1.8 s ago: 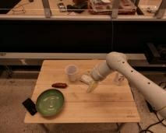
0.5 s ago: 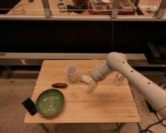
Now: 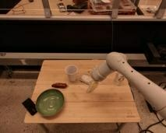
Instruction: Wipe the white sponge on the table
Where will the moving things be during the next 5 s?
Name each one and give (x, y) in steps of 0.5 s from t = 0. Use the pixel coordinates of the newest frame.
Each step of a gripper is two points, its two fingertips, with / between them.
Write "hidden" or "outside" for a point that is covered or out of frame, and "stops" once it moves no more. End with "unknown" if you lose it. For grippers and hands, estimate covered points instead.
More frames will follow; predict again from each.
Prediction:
white sponge: (87, 80) (87, 80) (87, 80) (87, 80) (87, 80) (87, 80) (87, 80) (87, 79) (90, 79) (91, 84) (96, 87)
robot's right gripper: (86, 75)/(88, 92) (87, 74)/(90, 91) (97, 65)/(98, 80) (94, 64)/(94, 78) (92, 66)/(92, 80) (88, 69)/(89, 83) (86, 71)/(86, 84) (88, 76)/(87, 81) (91, 79)/(91, 79) (92, 84)/(92, 85) (93, 91)/(93, 92)

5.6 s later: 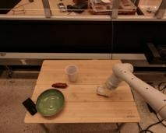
white sponge: (103, 92) (102, 83) (97, 80) (88, 86) (97, 89) (107, 92) (104, 80) (91, 80) (86, 93) (100, 99) (107, 83)
clear plastic bottle with white top: hidden hidden (132, 73) (146, 75) hidden hidden hidden hidden hidden hidden hidden
robot's right gripper: (104, 93)/(105, 94) (108, 79)/(108, 80) (96, 78)/(96, 79) (89, 86)/(89, 87) (96, 97)/(96, 97) (109, 92)/(109, 92) (105, 81)/(105, 82) (91, 81)/(91, 82) (88, 97)/(88, 98) (101, 99)/(101, 100) (108, 83)/(108, 84)

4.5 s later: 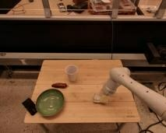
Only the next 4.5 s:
white sponge: (100, 99) (107, 83) (95, 80) (88, 88) (92, 96) (101, 95) (102, 86) (95, 82) (94, 89) (94, 96)
robot's right gripper: (101, 99)/(101, 100) (108, 83)/(108, 84) (96, 78)/(96, 78) (86, 86)/(86, 87) (93, 99)/(93, 100) (105, 93)/(105, 94) (105, 83)/(105, 84) (94, 80)/(94, 80) (89, 91)/(90, 92) (95, 98)/(96, 99)

